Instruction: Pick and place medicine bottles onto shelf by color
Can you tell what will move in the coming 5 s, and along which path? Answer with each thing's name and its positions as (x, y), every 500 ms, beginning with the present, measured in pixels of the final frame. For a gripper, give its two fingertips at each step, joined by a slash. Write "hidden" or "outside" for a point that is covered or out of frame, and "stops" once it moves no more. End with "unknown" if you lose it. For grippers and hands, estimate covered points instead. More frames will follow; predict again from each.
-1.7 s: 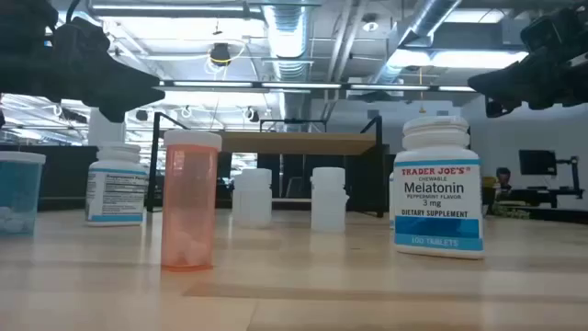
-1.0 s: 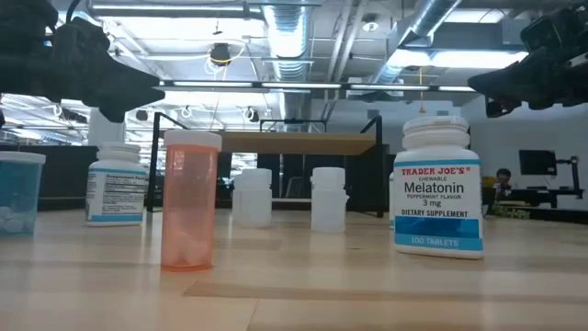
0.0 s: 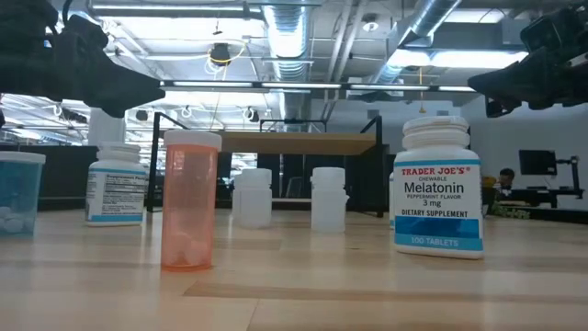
robot's left gripper: (165, 95)/(159, 88) (164, 98)/(160, 85) (164, 103)/(162, 80) (165, 92)/(162, 74) (163, 73)/(156, 53) (171, 70)/(163, 51) (186, 67)/(179, 50) (188, 61)/(181, 44) stops
robot's right gripper: (469, 103)/(467, 104) (467, 103)/(465, 105) (463, 80)/(462, 83) (466, 71)/(463, 75) outside/(478, 1) outside/(417, 1) (384, 40)/(383, 64) (369, 86)/(372, 113) (355, 56)/(359, 91) (367, 55)/(369, 82) (369, 109)/(376, 126)

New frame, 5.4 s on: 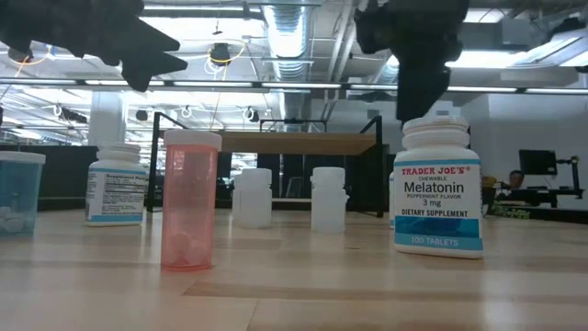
white supplement bottle with blue label: (415, 188) (415, 188) (415, 188) (412, 188) (408, 188) (404, 182) (399, 167) (393, 152) (345, 69) (340, 89) (336, 117)
robot's right gripper: (398, 138)/(407, 148) (469, 120)/(459, 130) (448, 180)/(448, 181) (403, 188)/(412, 193) (391, 187)/(405, 193) (388, 210)/(409, 215) (390, 208)/(406, 213) (385, 185)/(393, 192) (333, 75)/(338, 85) (333, 109)/(336, 112) (335, 130)/(337, 132)

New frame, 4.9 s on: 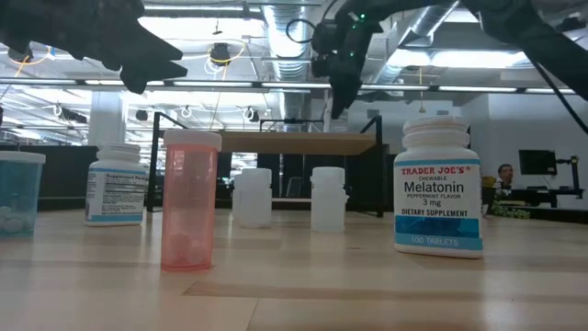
robot's right gripper: (334, 129)/(336, 131) (335, 131)/(337, 134) (332, 116)/(334, 119) (352, 51)/(357, 60) outside/(430, 20) outside/(530, 19) outside (501, 120)/(502, 160) (477, 69)/(469, 131) (442, 106)/(443, 147) (399, 86)/(407, 134)

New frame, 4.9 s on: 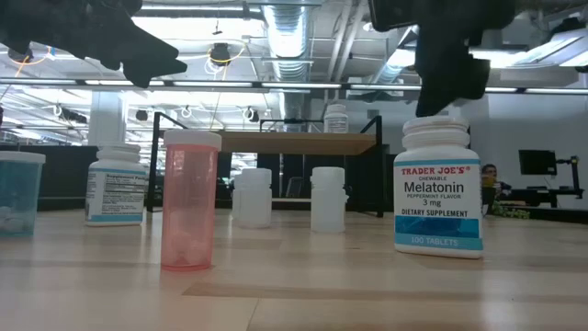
white melatonin bottle with blue label: (437, 188) (437, 188) (437, 188) (437, 188) (437, 188) (437, 188) (437, 188) (437, 188) (433, 188) (427, 188) (397, 127)
robot's right gripper: (407, 90)/(416, 136) (399, 112)/(414, 151) (390, 104)/(410, 149) outside/(367, 33) (366, 59)/(392, 92) (442, 58)/(460, 91) (472, 132)/(470, 146) (456, 160)/(450, 171) (411, 156)/(411, 170) (410, 184)/(418, 195) (391, 163)/(401, 175)

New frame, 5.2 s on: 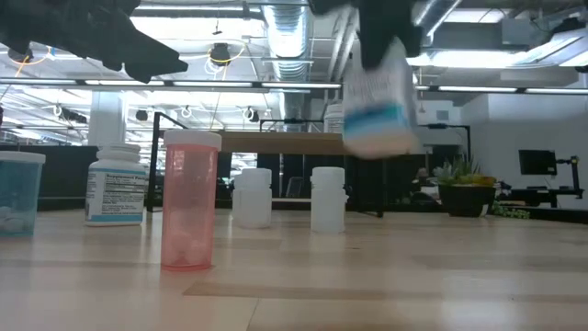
white melatonin bottle with blue label: (380, 94) (338, 73) (346, 106) (342, 110) (340, 114) (339, 117) stops
robot's left gripper: (187, 67)/(179, 59) (187, 67)/(179, 58) (187, 67)/(179, 59) (187, 67)/(179, 58) (187, 67)/(179, 59) (187, 67)/(179, 59) (187, 67)/(179, 59) (180, 71)/(170, 60) (100, 90)/(82, 68) (58, 133)/(32, 113) (76, 184)/(60, 178)
robot's right gripper: (363, 87)/(371, 106) (335, 78)/(338, 86) (346, 107)/(346, 110) (342, 112)/(341, 113) (340, 117)/(338, 119) (339, 122)/(336, 123) (332, 103)/(331, 105) (351, 53)/(355, 63) outside outside (457, 16)/(460, 31)

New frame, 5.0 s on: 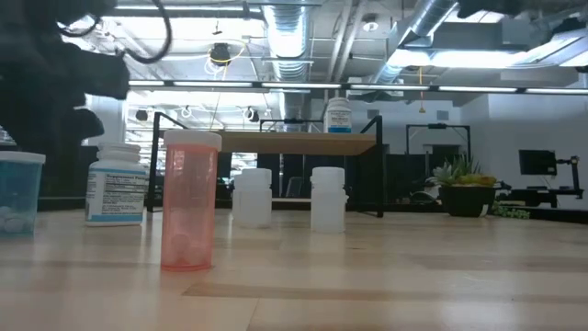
white supplement bottle with blue label: (116, 185) (145, 185) (200, 187) (242, 188) (250, 188) stops
robot's left gripper: (76, 184)/(60, 178) (132, 210)/(124, 203) (210, 204)/(208, 201) (223, 154)/(221, 148) (177, 80)/(174, 64) (149, 44)/(144, 27) (126, 39)/(118, 23) (113, 51)/(104, 34) stops
robot's right gripper: (457, 16)/(460, 31) (464, 11)/(465, 27) (464, 11)/(465, 27) (463, 10)/(464, 26) outside/(389, 28) (293, 56)/(302, 75) (255, 104)/(254, 110) (258, 147)/(246, 144) (257, 156)/(243, 151) (264, 168)/(244, 162) (257, 167)/(237, 159)

